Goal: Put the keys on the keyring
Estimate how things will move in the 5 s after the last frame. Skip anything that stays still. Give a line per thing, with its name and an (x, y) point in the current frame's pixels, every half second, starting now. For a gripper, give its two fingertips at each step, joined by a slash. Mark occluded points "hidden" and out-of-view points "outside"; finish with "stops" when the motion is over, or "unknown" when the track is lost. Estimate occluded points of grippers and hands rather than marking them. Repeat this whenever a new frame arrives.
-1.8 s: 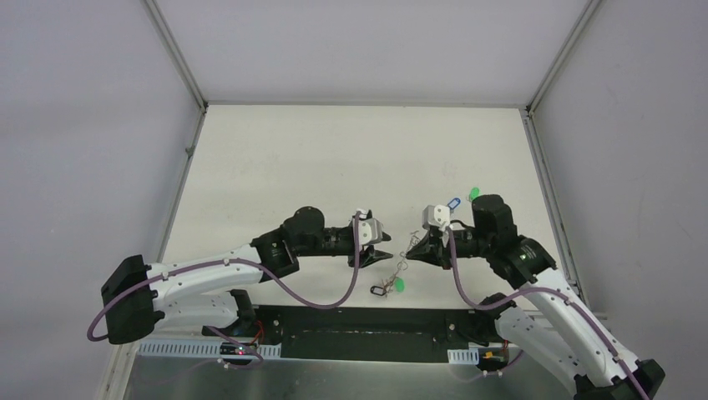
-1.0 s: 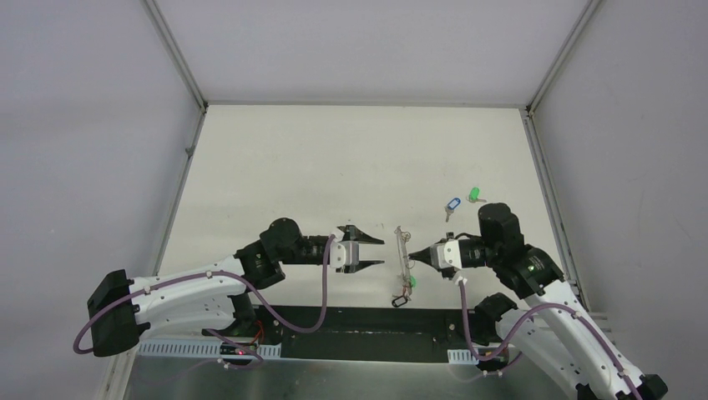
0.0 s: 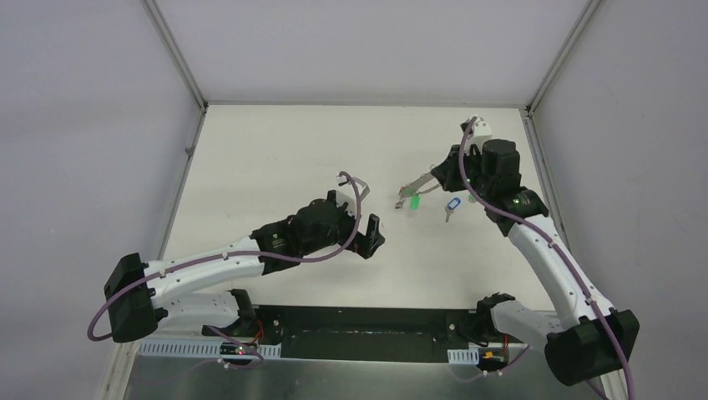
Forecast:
large metal keyring with tagged keys: (419, 185) (480, 171) (506, 172) (512, 176) (518, 180) (518, 180) (512, 178) (483, 167) (432, 180) (399, 211) (385, 232)
key with green tag: (477, 196) (477, 196) (477, 196) (477, 196) (477, 196) (476, 197) (473, 204) hidden (383, 189) (360, 207) (361, 219)
key with blue tag: (451, 208) (451, 208) (451, 208) (451, 208) (451, 208) (451, 208) (449, 208) (436, 211) stops
robot's left gripper: (358, 217)/(384, 237) (396, 212)/(418, 221) (436, 195)/(452, 206) (471, 185)/(485, 200) (468, 187)/(477, 195) (472, 193)/(474, 195) (462, 201)/(462, 202) (439, 202)/(439, 202) (392, 176)/(392, 176) (363, 195)/(363, 195) (371, 207)/(371, 207)
robot's right gripper: (433, 170)/(433, 170) (488, 156)/(488, 156) (519, 157)/(519, 157) (529, 165)/(529, 165) (530, 162)/(530, 162) (529, 163)/(529, 163) (523, 162)/(523, 162) (488, 152)/(488, 152) (441, 165)/(441, 165) (407, 198)/(407, 198) (384, 230)/(384, 230)

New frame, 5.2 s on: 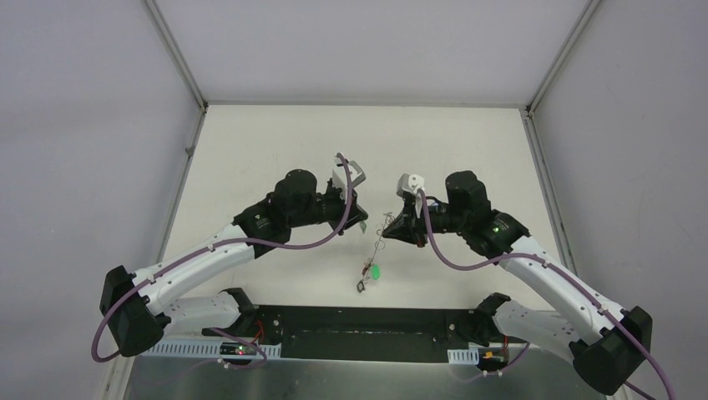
large metal keyring with tagged keys: (378, 242) (375, 249) (376, 252) (377, 255) stops
key with green tag: (363, 224) (369, 240) (371, 246) (373, 252) (373, 255) (372, 259) (371, 258) (368, 254) (367, 255) (372, 254) (372, 258)
robot's left gripper: (369, 214)/(369, 214) (374, 231)/(374, 231) (376, 238)/(376, 238) (379, 246)/(379, 246) (381, 248)/(381, 248) (382, 250)/(382, 250) (379, 254)/(379, 254) (374, 247)/(374, 247) (375, 245)/(375, 245) (381, 247)/(381, 247) (383, 251)/(383, 251)
robot's right gripper: (383, 234)/(383, 234) (380, 242)/(380, 242) (379, 249)/(379, 249) (379, 252)/(379, 252) stops

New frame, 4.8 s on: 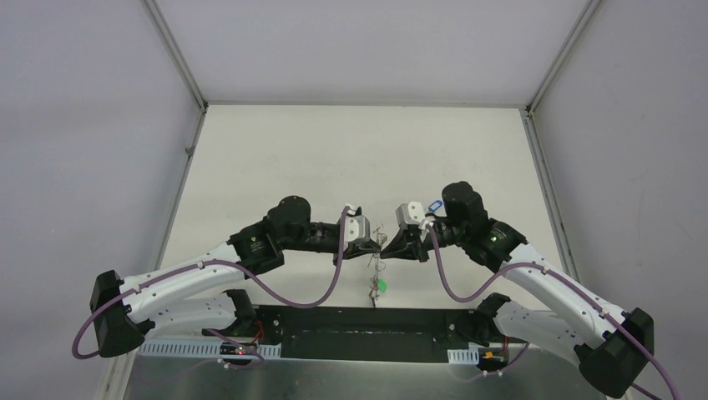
robot's left gripper: (382, 249)/(382, 249) (382, 253)/(382, 253) (380, 258)/(380, 258) (378, 261)/(378, 261) (373, 259)/(372, 268) (364, 237)/(368, 258) (368, 240)/(373, 256) (371, 243)/(372, 252) (374, 244)/(374, 252) (367, 235)/(368, 245) (373, 238)/(374, 247)

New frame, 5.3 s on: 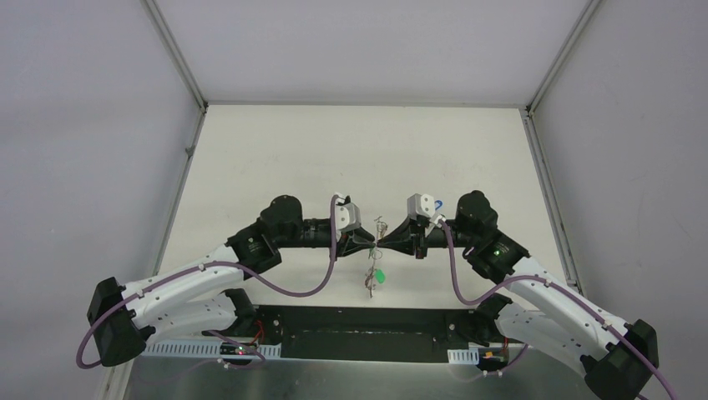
large metal keyring with tagged keys: (375, 250) (370, 249) (364, 246) (352, 241) (346, 245) (347, 247) (348, 250) (355, 254) stops
key with green tag: (372, 250) (366, 247) (359, 243) (346, 241) (342, 245) (344, 247) (345, 250) (351, 250) stops
robot's left gripper: (376, 239)/(376, 243) (374, 243)/(374, 243) (365, 238)/(365, 238) (354, 234)/(354, 234) (350, 237)/(350, 237) (351, 238)/(351, 239) (353, 241)/(353, 242) (356, 236)/(358, 246) (340, 228)/(345, 243) (347, 233)/(349, 246) (353, 244)/(354, 244)
robot's right gripper: (377, 243)/(377, 243) (377, 248)/(377, 235) (375, 245)/(377, 223) (365, 231)/(367, 218) (351, 238)/(352, 232) (350, 240)/(350, 237) (350, 242)/(350, 242) stops

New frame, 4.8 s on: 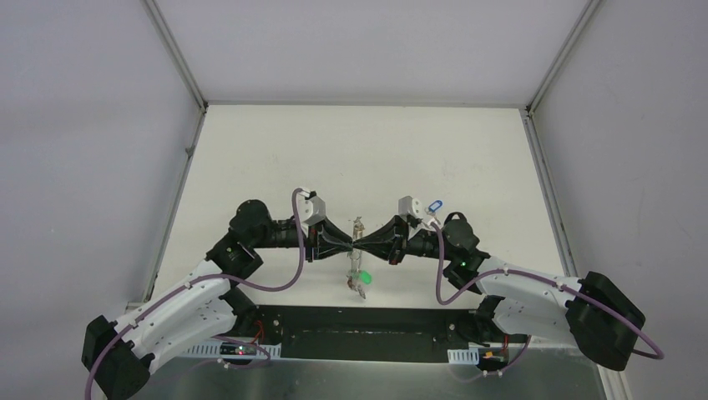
large metal keyring with tagged keys: (356, 251) (353, 248) (345, 242) (338, 231) (338, 232) (346, 240) stops
key with green tag: (352, 250) (349, 250) (341, 242) (334, 232) (333, 234) (338, 239) stops
robot's left gripper: (353, 240)/(354, 246) (352, 243)/(352, 244) (349, 234)/(349, 234) (346, 231)/(346, 232) (344, 231)/(344, 232) (346, 235)/(346, 235) (345, 238)/(345, 238) (340, 229)/(343, 244) (331, 223)/(336, 240) (335, 223)/(337, 237) (341, 233)/(341, 234)

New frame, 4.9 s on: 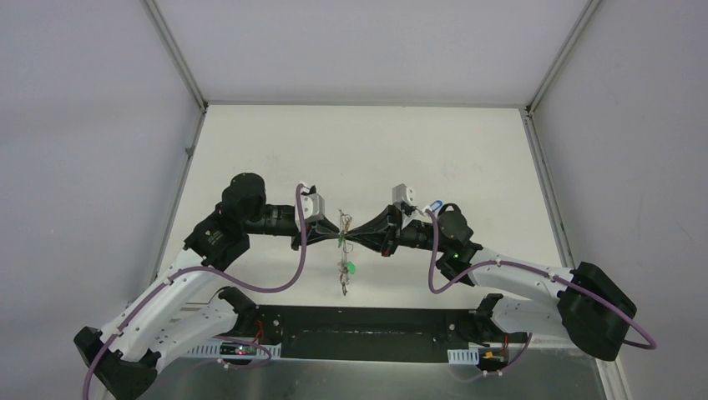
key with green tag: (341, 241) (341, 246) (344, 247) (343, 246) (342, 245) (338, 240) (334, 235) (329, 233) (327, 237) (326, 241) (326, 243)
robot's left gripper: (341, 230)/(341, 233) (340, 239)/(340, 240) (345, 244)/(345, 248) (340, 233)/(342, 247) (345, 235)/(346, 239) (345, 238)/(345, 238) (341, 227)/(341, 227) (332, 228)/(332, 228) (333, 231)/(333, 231) stops

